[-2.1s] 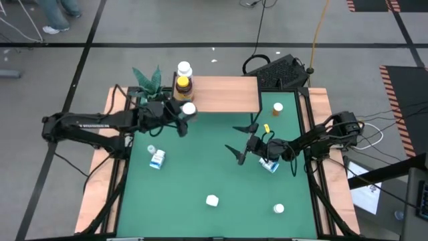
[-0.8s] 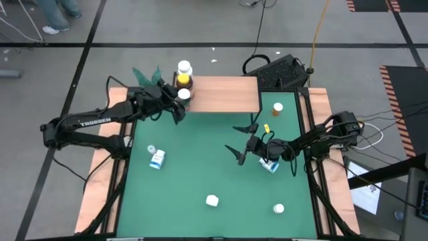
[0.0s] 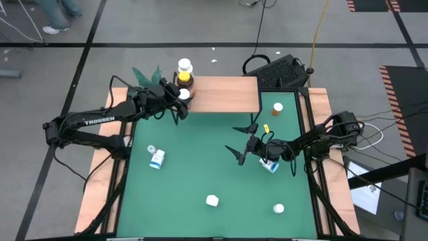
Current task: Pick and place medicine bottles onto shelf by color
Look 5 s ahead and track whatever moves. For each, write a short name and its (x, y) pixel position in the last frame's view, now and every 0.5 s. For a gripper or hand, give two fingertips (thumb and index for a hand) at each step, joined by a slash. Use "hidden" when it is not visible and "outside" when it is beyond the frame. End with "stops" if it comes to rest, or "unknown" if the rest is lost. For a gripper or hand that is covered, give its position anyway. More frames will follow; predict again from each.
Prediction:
robot's left gripper: (186, 87)/(194, 97) (185, 84)/(194, 97) (172, 90)/(180, 103) (173, 105)/(179, 114) (177, 100)/(183, 108) (176, 103)/(182, 111) (184, 119)/(188, 129) (202, 130)/(204, 141) stops
robot's right gripper: (225, 145)/(232, 128) (225, 145)/(232, 128) (225, 145)/(232, 129) (225, 145)/(232, 129) (225, 145)/(232, 129) (225, 146)/(232, 129) (240, 149)/(246, 131) (275, 163)/(282, 149) (274, 163)/(283, 151) (272, 152)/(280, 142) (264, 151)/(268, 145)

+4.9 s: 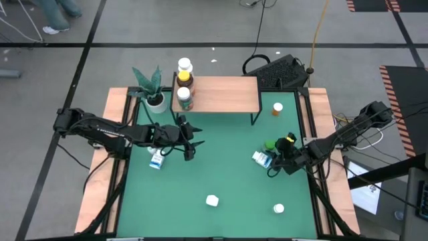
clear bottle with green cap: (269, 147) (255, 141) (235, 140) (225, 143) (225, 143) (221, 154) (221, 163) (221, 164) (222, 154) (224, 143) (225, 139)
robot's left gripper: (203, 130)/(205, 141) (213, 131)/(215, 142) (229, 136)/(230, 148) (229, 135)/(231, 149) (228, 137)/(230, 147) (225, 150)/(223, 160) (223, 170)/(216, 179) (227, 160)/(222, 170) (228, 142)/(228, 152) (228, 135)/(229, 145) (228, 128)/(230, 138)
robot's right gripper: (266, 151)/(270, 144) (252, 146)/(255, 137) (232, 144)/(236, 136) (222, 146)/(226, 138) (221, 149)/(226, 139) (225, 167)/(225, 152) (224, 182)/(218, 165) (220, 175)/(218, 159) (221, 160)/(226, 144) (220, 156)/(227, 141) (219, 151)/(226, 136)

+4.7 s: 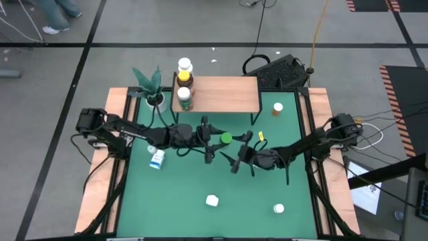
clear bottle with green cap: (225, 139) (225, 138) (225, 137) (225, 137) (223, 135) (223, 135) (224, 136) (226, 147) (235, 170) (230, 172) (228, 168)
robot's left gripper: (227, 131)/(229, 142) (229, 128)/(230, 139) (228, 127)/(230, 137) (228, 126)/(230, 136) (228, 124)/(230, 135) (227, 125)/(230, 135) (228, 126)/(230, 137) (229, 136)/(230, 148) (229, 154)/(221, 170) (233, 161)/(225, 175) (233, 157)/(229, 169)
robot's right gripper: (220, 153)/(226, 138) (219, 151)/(226, 136) (220, 150)/(227, 135) (219, 153)/(225, 138) (218, 151)/(225, 137) (218, 143)/(226, 130) (216, 142)/(220, 133) (221, 157)/(221, 147) (236, 181)/(229, 172) (231, 182)/(225, 173) (228, 178)/(223, 169)

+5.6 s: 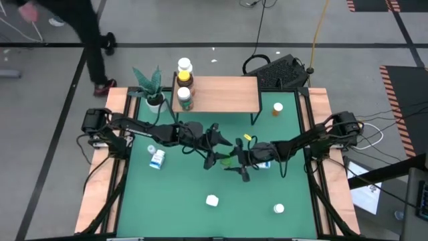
clear bottle with green cap: (226, 163) (227, 169) (228, 171) (228, 170) (229, 170) (229, 170) (229, 170) (231, 167) (234, 155) (234, 145) (232, 135)
robot's left gripper: (232, 146)/(231, 157) (232, 159)/(227, 170) (230, 162)/(225, 173) (230, 166)/(223, 179) (231, 166)/(226, 176) (232, 166)/(226, 176) (232, 165)/(227, 175) (233, 163)/(229, 173) (235, 150)/(233, 161) (235, 140)/(235, 151) (232, 127)/(236, 137)
robot's right gripper: (223, 169)/(222, 159) (226, 177)/(223, 167) (226, 178)/(223, 169) (226, 178)/(222, 169) (226, 178)/(222, 168) (226, 178)/(222, 168) (226, 179)/(222, 168) (224, 175)/(221, 162) (225, 165)/(225, 151) (230, 156)/(232, 143) (231, 145)/(236, 134)

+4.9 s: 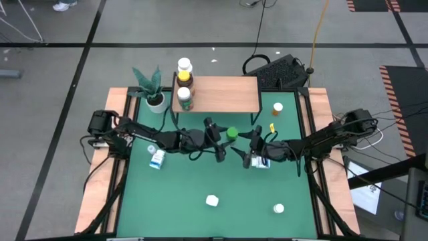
clear bottle with green cap: (231, 136) (233, 135) (232, 145) (230, 162) (231, 165) (230, 159) (224, 130) (215, 90) (216, 70) (212, 75) (209, 77)
human hand: outside outside outside outside outside outside outside outside (193, 238)/(191, 226) (189, 234)/(186, 221) (186, 234)/(183, 220)
robot's left gripper: (231, 129)/(235, 139) (233, 128)/(237, 138) (233, 132)/(237, 144) (236, 153)/(232, 169) (236, 157)/(231, 172) (236, 156)/(232, 166) (226, 133)/(226, 144) (212, 79)/(215, 90) (217, 62)/(220, 71) (212, 67)/(215, 76) (210, 69)/(213, 78)
robot's right gripper: (231, 147)/(236, 134) (228, 144)/(234, 133) (228, 151)/(230, 141) (231, 173)/(227, 162) (231, 174)/(228, 164) (231, 175)/(228, 163) (231, 159)/(233, 144) (239, 154)/(241, 139) stops

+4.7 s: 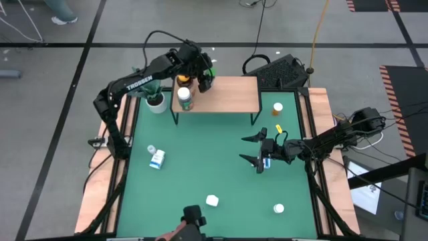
robot's left gripper: (211, 69)/(214, 78) (208, 67)/(212, 76) (208, 64)/(212, 75) (206, 66)/(209, 77) (210, 62)/(214, 73) (206, 65)/(210, 76) (209, 66)/(212, 76) (208, 61)/(211, 70) (209, 67)/(210, 70) (208, 70)/(209, 71) (206, 69)/(206, 69)

